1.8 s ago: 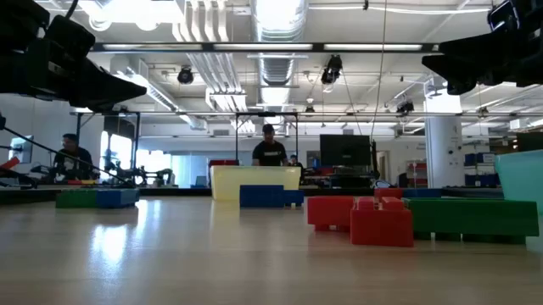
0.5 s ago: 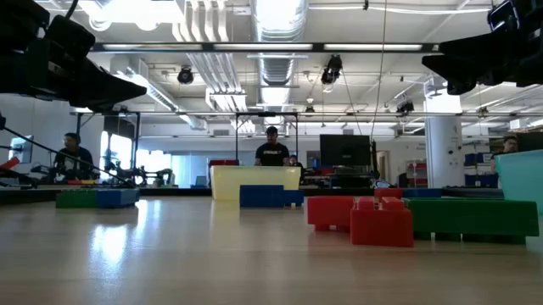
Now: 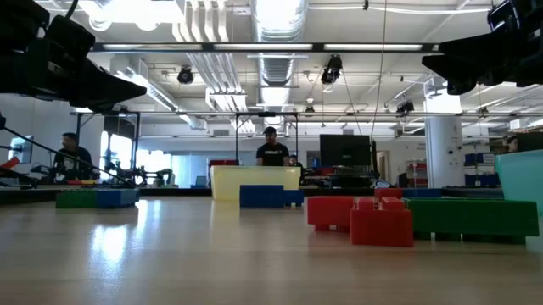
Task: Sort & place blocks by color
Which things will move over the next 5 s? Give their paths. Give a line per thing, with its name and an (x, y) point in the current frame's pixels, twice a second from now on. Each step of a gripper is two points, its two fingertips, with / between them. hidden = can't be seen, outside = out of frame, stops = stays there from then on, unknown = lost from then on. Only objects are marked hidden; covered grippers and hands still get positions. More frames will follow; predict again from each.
blue toy block: (117, 198) (117, 198) (117, 198) (117, 198) (117, 198) (117, 198) (117, 198) (126, 197) (140, 195) (147, 191) (202, 105)
robot's left gripper: (143, 101)/(143, 101) (145, 97)/(145, 97) (145, 31)/(145, 31) (147, 32)/(147, 32) (171, 81)/(171, 81) (128, 147)/(128, 147) (120, 171)/(120, 171) (108, 186)/(125, 188) (120, 192)/(139, 193) (127, 190)/(136, 191) (194, 119)/(199, 113)
robot's right gripper: (437, 67)/(422, 76) (437, 67)/(422, 76) (437, 53)/(421, 65) (438, 33)/(422, 46) (438, 26)/(423, 41) (440, 18)/(424, 33) (436, 16)/(423, 31) (436, 15)/(423, 31) stops

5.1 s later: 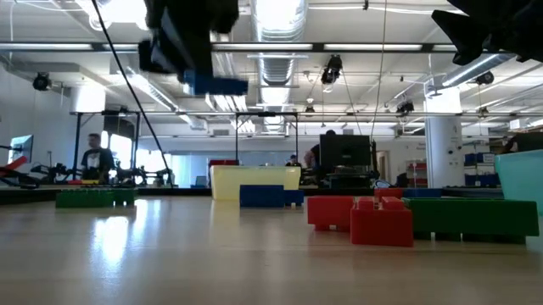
robot's left gripper: (198, 85)/(203, 77) outside outside outside (210, 85)/(210, 84) (246, 94)/(246, 96) (244, 66)/(247, 65) (221, 92)/(224, 90) (213, 94)/(214, 93) (207, 78)/(208, 78) (205, 79)/(206, 80)
robot's right gripper: (437, 12)/(424, 27) (437, 12)/(424, 27) (438, 10)/(425, 25) (438, 10)/(425, 24) (425, 27)/(419, 40) (415, 47)/(418, 56) (412, 57)/(417, 67) (402, 50)/(403, 65) (373, 64)/(379, 76) (365, 93)/(379, 101) (377, 135)/(399, 136)

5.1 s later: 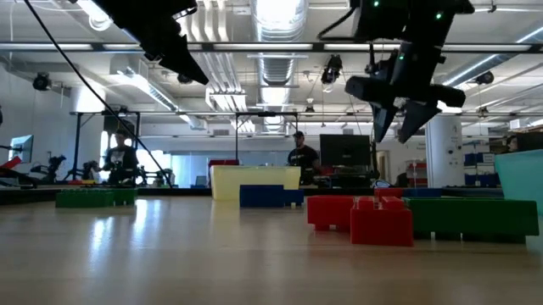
red toy block: (389, 196) (389, 196) (388, 196) (386, 196) (382, 196) (409, 175) (478, 125) (534, 84) hidden hidden hidden
robot's left gripper: (204, 81)/(205, 81) (203, 81)/(204, 81) (203, 81)/(204, 81) (203, 80)/(204, 81) (203, 80)/(204, 81) (203, 80)/(204, 81) (204, 80)/(205, 80) (206, 77)/(207, 78) (206, 77)/(207, 78) (208, 78)/(209, 78) (223, 120)/(223, 118)
robot's right gripper: (378, 143)/(400, 143) (375, 176)/(395, 172) (373, 200)/(394, 194) (366, 201)/(386, 196) (365, 200)/(378, 197) (357, 182)/(368, 180) (368, 113)/(380, 118) outside outside outside (430, 90)/(432, 91)

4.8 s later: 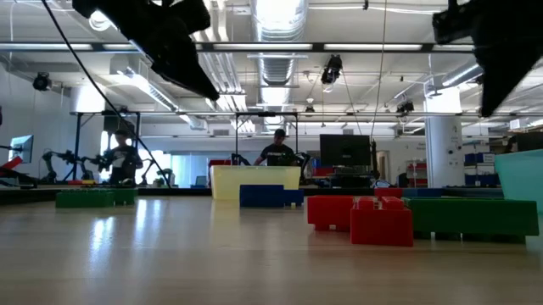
blue toy block: (261, 196) (261, 196) (261, 196) (261, 196) (261, 196) (261, 196) (254, 172) (237, 113) (92, 74) hidden hidden
robot's left gripper: (215, 98)/(215, 97) (244, 140)/(244, 139) (258, 145)/(258, 146) (259, 160)/(257, 166) (262, 182)/(261, 191) (260, 184)/(259, 191) (259, 185)/(259, 188) (260, 122)/(260, 123) (114, 61)/(111, 55) outside outside
robot's right gripper: (484, 114)/(485, 113) (398, 63)/(399, 66) (404, 47)/(402, 55) (413, 68)/(411, 76) (414, 75)/(412, 82) (415, 77)/(413, 85) (415, 77)/(413, 85) (415, 78)/(412, 84) (416, 79)/(412, 84) (413, 70)/(410, 75) (413, 66)/(409, 71)

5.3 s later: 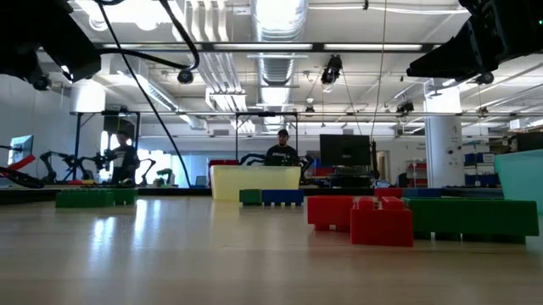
green toy block: (123, 197) (123, 197) (123, 197) (123, 197) (123, 197) (122, 194) (185, 150) (252, 55) (257, 29) (259, 12) (260, 13)
robot's left gripper: outside (55, 125)/(41, 122) (147, 168)/(144, 169) (132, 177)/(127, 180) (132, 193)/(125, 200) (128, 196)/(124, 199) (195, 153)/(195, 155) (260, 28)/(262, 22) (258, 14)/(260, 6) outside outside
robot's right gripper: (413, 66)/(409, 71) (413, 66)/(409, 71) (413, 65)/(409, 72) (412, 64)/(410, 73) (412, 62)/(410, 72) (411, 59)/(409, 70) (402, 56)/(400, 65) (367, 14)/(367, 21) (309, 1)/(312, 14) (263, 3)/(266, 19) (251, 9)/(253, 16)

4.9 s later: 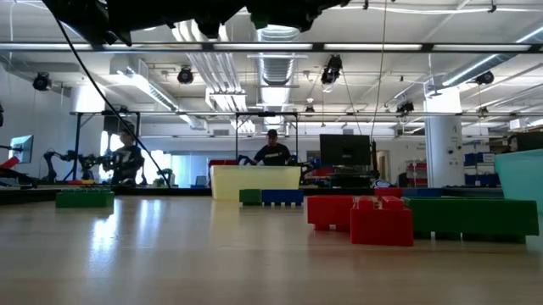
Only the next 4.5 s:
green toy block: (260, 13) (262, 16) (278, 78) (263, 130) hidden hidden hidden hidden hidden hidden
robot's left gripper: outside outside (234, 18)/(240, 8) (216, 15)/(227, 6) (220, 35)/(230, 19) (222, 35)/(231, 18) (219, 64)/(228, 42) (142, 130)/(150, 119) (80, 163)/(72, 166) (106, 181)/(91, 192)
robot's right gripper: (249, 9)/(253, 18) (254, 17)/(256, 22) (279, 86)/(282, 87) (263, 140)/(266, 139) (263, 161)/(265, 160) (263, 160)/(266, 158) (289, 119)/(291, 121) (298, 69)/(298, 74) (311, 81)/(311, 85) (315, 92)/(314, 96)

